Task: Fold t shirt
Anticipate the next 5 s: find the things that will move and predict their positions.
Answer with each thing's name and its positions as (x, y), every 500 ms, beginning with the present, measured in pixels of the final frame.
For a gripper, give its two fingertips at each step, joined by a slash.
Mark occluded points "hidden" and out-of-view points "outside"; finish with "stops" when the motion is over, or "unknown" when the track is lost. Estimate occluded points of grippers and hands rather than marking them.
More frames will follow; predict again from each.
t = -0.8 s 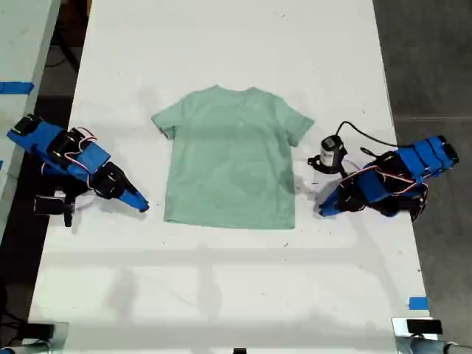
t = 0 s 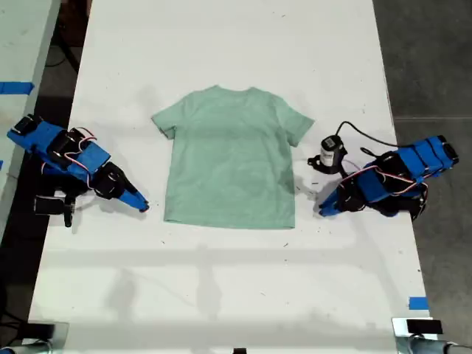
robot's right gripper: (322, 209)/(322, 212) (322, 209)/(322, 212) (322, 209)/(322, 212) (322, 209)/(322, 212) (322, 209)/(322, 212) (322, 209)/(322, 212) (320, 210)/(315, 212) (323, 159)/(310, 158) (318, 119)/(303, 116) (313, 119)/(309, 118) (291, 103)/(289, 103)

